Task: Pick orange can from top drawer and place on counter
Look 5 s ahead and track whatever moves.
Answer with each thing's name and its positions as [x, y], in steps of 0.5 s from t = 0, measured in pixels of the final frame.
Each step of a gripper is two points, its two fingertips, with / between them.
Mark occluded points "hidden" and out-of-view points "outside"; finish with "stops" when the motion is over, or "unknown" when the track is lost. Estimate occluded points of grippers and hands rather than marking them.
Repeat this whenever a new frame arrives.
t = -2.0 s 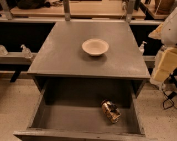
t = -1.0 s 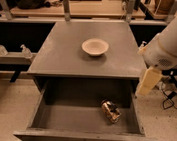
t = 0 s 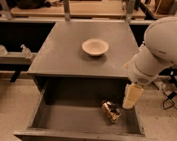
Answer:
robot gripper with yellow fingers: [125, 66]/[127, 107] [126, 68]/[127, 109] [125, 70]/[126, 111] [123, 74]/[125, 115] [123, 74]/[124, 116] [125, 74]/[125, 110] [127, 71]/[127, 106] [116, 86]/[117, 112] [108, 101]/[111, 123] [107, 101]/[111, 127] [106, 101]/[110, 127]

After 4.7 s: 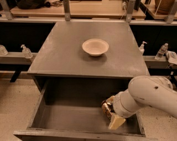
orange can: [111, 111] [111, 111] [111, 109] [113, 109] [114, 110] [114, 112] [114, 114] [115, 115] [117, 112] [115, 113] [115, 112]
robot gripper with yellow fingers: [106, 101]/[111, 128] [105, 101]/[109, 126] [106, 98]/[106, 123] [106, 98]/[106, 122] [106, 98]/[107, 124] [107, 98]/[108, 126] [110, 94]/[109, 125] [113, 92]/[111, 124] [114, 96]/[113, 123] [112, 101]/[113, 119] [111, 102]/[112, 116]

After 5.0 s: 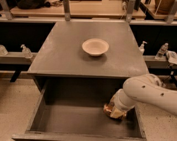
orange can: [115, 112] [117, 102] [119, 86] [116, 68] [114, 65] [112, 68] [111, 68] [113, 66] [114, 62] [114, 59] [112, 59]
robot gripper with yellow fingers: [111, 102]/[112, 116] [111, 92]/[115, 107] [111, 77]/[118, 94] [107, 59]/[115, 75] [105, 56]/[113, 71] [104, 61]/[111, 74] [104, 61]/[110, 74] [105, 58]/[112, 71] [107, 54]/[112, 67] [107, 51]/[112, 65] [107, 47]/[114, 67]

